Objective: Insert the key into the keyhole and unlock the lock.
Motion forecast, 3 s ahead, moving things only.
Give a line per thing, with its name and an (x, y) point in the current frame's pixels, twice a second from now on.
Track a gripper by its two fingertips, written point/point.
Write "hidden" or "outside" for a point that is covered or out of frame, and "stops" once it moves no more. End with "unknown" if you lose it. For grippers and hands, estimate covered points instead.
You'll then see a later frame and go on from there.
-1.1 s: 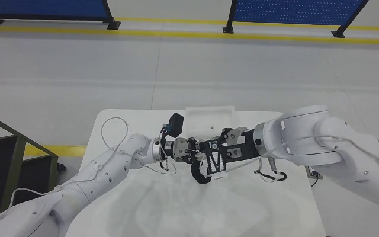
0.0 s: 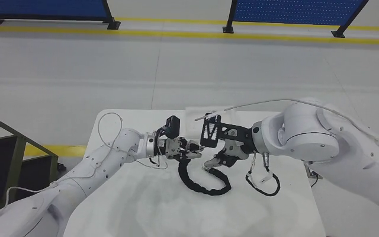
black chain lock: (203, 176) (196, 179) stops
silver key with ring: (205, 149) (196, 160) (194, 172) stops
robot's left gripper: (202, 149)/(202, 149) (186, 159)/(186, 160) (183, 140)/(183, 168) (173, 93)/(171, 134) (158, 51)/(161, 98) (158, 42)/(165, 88) (158, 42)/(165, 88)
robot's right gripper: (206, 169)/(211, 134) (209, 169)/(219, 126) (208, 167)/(218, 126) (204, 141)/(211, 104) (222, 105)/(227, 69) (230, 92)/(235, 55) (230, 92)/(235, 55)

